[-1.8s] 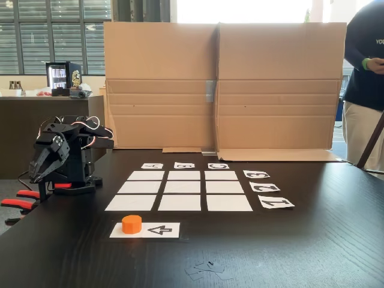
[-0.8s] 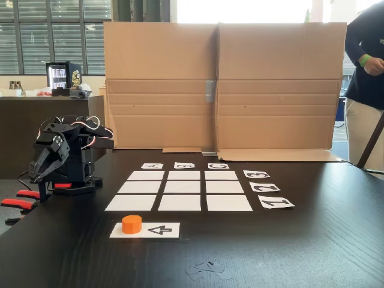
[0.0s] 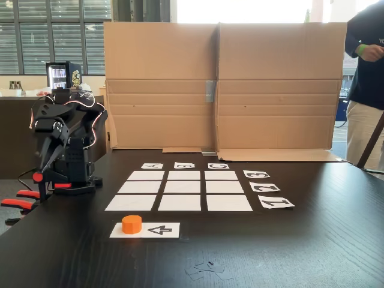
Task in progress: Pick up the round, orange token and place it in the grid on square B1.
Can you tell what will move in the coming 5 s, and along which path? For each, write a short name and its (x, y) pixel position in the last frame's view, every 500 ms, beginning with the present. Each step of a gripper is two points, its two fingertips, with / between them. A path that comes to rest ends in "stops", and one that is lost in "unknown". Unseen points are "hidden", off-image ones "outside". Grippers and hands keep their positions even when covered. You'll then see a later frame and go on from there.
orange token: (131, 224) (131, 224) (131, 224) (131, 224) (131, 224) (131, 224) (131, 224) (131, 224) (129, 224) (119, 188) (142, 172)
black robot gripper: (41, 172)/(37, 154) (50, 167)/(29, 127) (60, 171)/(66, 126) (79, 181)/(90, 136) (102, 200)/(116, 164) (120, 214)/(141, 186) (128, 218)/(154, 191) (130, 220)/(149, 226) (128, 221)/(136, 228) (117, 185)/(127, 188) (138, 171)/(151, 171)

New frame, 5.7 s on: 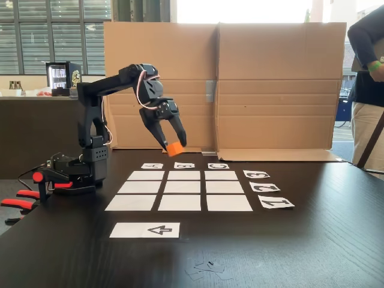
orange token: (175, 149) (173, 176) (174, 192) (177, 197) stops
black robot gripper: (167, 151)/(184, 146) (165, 176)/(182, 176) (167, 191)/(184, 193) (170, 194)/(196, 193) (164, 190)/(197, 169) (152, 181)/(190, 127) (97, 173)/(115, 144) (43, 166)/(40, 160) (40, 174)/(38, 170) (38, 181)/(35, 180) (38, 183)/(35, 182)

